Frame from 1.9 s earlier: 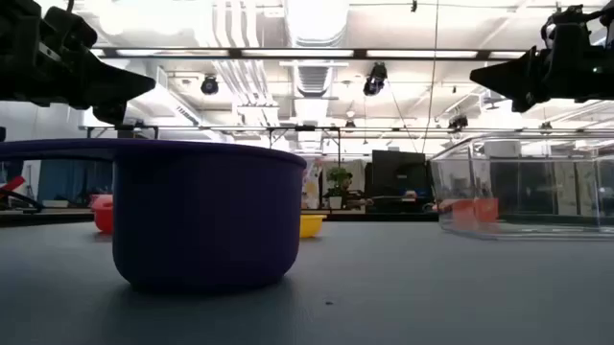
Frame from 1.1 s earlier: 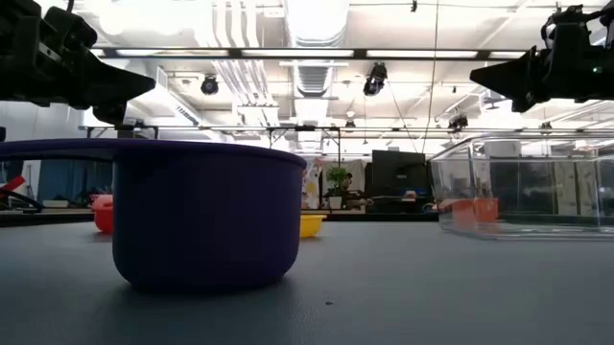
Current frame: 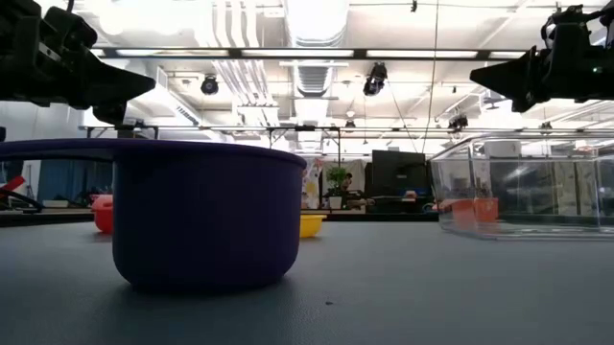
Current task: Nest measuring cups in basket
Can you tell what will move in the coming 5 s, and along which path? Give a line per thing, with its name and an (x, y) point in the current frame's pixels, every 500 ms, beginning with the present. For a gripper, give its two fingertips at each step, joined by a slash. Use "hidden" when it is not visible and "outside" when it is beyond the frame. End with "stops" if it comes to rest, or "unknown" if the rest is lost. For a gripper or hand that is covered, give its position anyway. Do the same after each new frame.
robot's right gripper: (465, 96)/(465, 96) (465, 96)/(465, 97) (465, 96)/(465, 97) (465, 96)/(465, 96) (465, 96)/(465, 97) (465, 96)/(465, 96) (465, 93)/(465, 93) (465, 89)/(465, 90) (458, 82)/(459, 84) (437, 119)/(440, 117) (462, 153)/(468, 150)

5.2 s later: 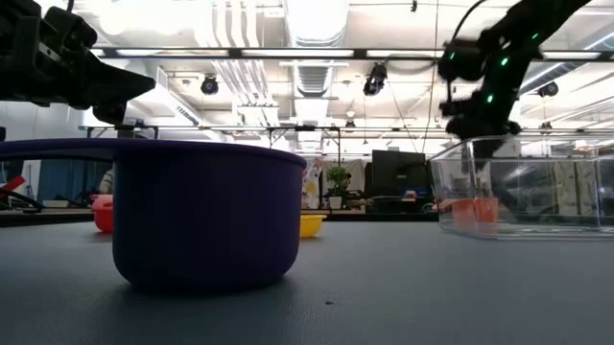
orange measuring cup: (471, 211) (471, 211) (470, 209) (469, 209) (469, 211) (471, 211) (467, 195) (425, 124) (385, 51) (344, 29) (294, 56)
robot's right gripper: (463, 173)/(470, 170) (468, 198)/(474, 193) (465, 196)/(469, 192) (464, 207)/(468, 204) (463, 194)/(467, 191) (467, 200)/(470, 196) (461, 185)/(461, 185) (426, 109)/(426, 109) (404, 16)/(404, 16) (365, 13)/(365, 13) (321, 16)/(321, 16)

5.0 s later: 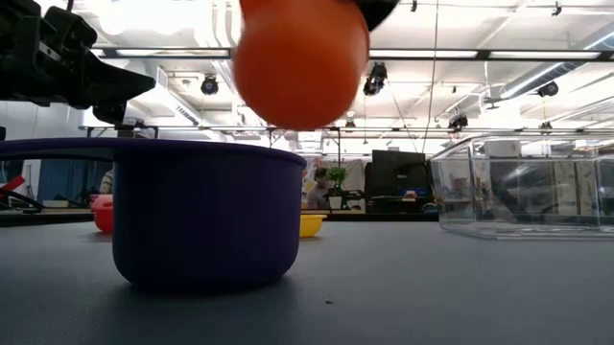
orange measuring cup: (298, 55) (233, 70) (210, 91) (203, 176) (201, 193) stops
robot's left gripper: (153, 85)/(153, 85) (153, 85)/(153, 85) (153, 85)/(153, 85) (153, 85)/(153, 85) (153, 85)/(153, 85) (153, 85)/(153, 85) (153, 85)/(153, 85) (149, 28)/(149, 28) (163, 98)/(163, 98) (193, 124)/(193, 124) (158, 161)/(167, 159)
robot's right gripper: (325, 20)/(325, 20) (267, 43)/(267, 43) (246, 69)/(246, 69) (259, 106)/(248, 117) outside outside outside outside outside outside/(495, 0) outside/(497, 11)

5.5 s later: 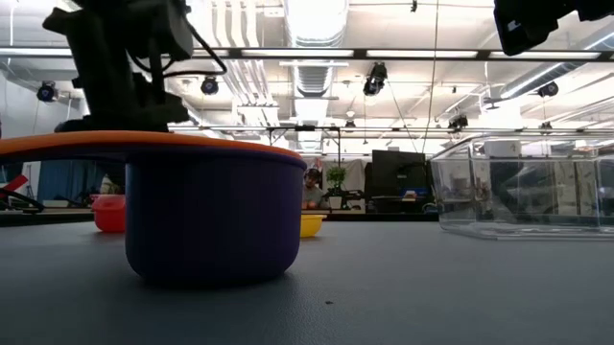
red measuring cup: (117, 213) (131, 200) (199, 136) (239, 55) (242, 62) (216, 98) (191, 134) (191, 136) (192, 155) (193, 181) (192, 181)
robot's left gripper: (133, 195)/(152, 194) (141, 218)/(150, 219) (211, 134)/(212, 133) (219, 72)/(219, 72) (198, 101)/(198, 101) (226, 124)/(229, 113) (251, 67)/(260, 44) (264, 60)/(271, 52) (302, 106)/(307, 90) (277, 105)/(281, 94) (183, 120)/(190, 118)
robot's right gripper: outside/(497, 11) outside/(497, 12) outside/(497, 14) outside/(502, 13) outside/(510, 22) outside/(516, 20) outside/(516, 23) outside/(516, 25) outside/(515, 22) outside/(502, 18) outside/(499, 17)

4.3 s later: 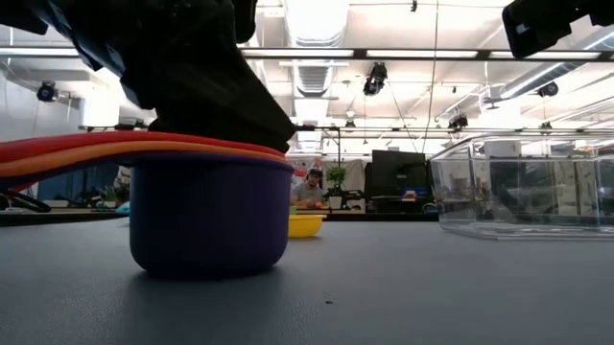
teal measuring cup: (143, 213) (143, 213) (143, 213) (143, 213) (144, 213) (149, 202) (155, 154) (168, 114) (190, 85) (194, 70) (184, 80)
robot's left gripper: (285, 148)/(289, 135) (198, 118)/(203, 116) (172, 144)/(184, 143) (158, 182)/(175, 186) (159, 203)/(170, 206) (161, 207)/(161, 207) (167, 155)/(167, 155) (186, 98)/(186, 98) (215, 77)/(215, 77) (233, 46)/(233, 46) (234, 57)/(234, 57)
robot's right gripper: outside/(514, 19) outside/(500, 17) outside/(495, 9) outside/(500, 9) outside/(500, 10) outside/(501, 14) (522, 0)/(496, 15) outside outside outside outside

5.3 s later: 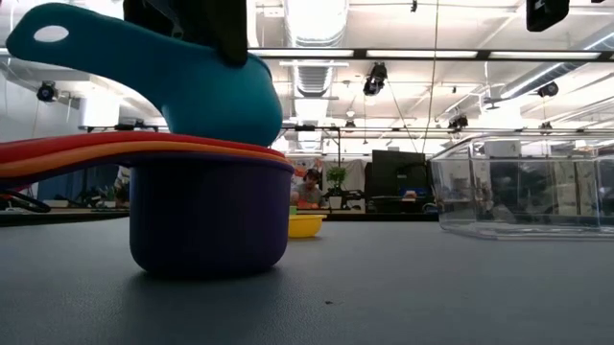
teal measuring cup: (187, 89) (190, 166) stops
green measuring cup: (273, 216) (273, 216) (273, 216) (273, 216) (273, 216) (273, 216) (273, 216) (271, 215) (253, 175) (230, 124) (208, 74)
robot's left gripper: (232, 65)/(232, 65) (228, 77)/(240, 54) (272, 112)/(280, 105) (272, 152)/(282, 154) (257, 198)/(276, 200) (251, 206)/(271, 209) (254, 210)/(270, 211) (254, 211)/(264, 212) (249, 167)/(259, 165) (195, 61)/(212, 35) (135, 38)/(159, 4)
robot's right gripper: outside outside outside outside/(510, 8) outside/(511, 15) outside/(510, 13) outside/(510, 13) outside/(510, 13) (539, 2)/(512, 20) (540, 8)/(513, 27) (540, 10)/(513, 29)

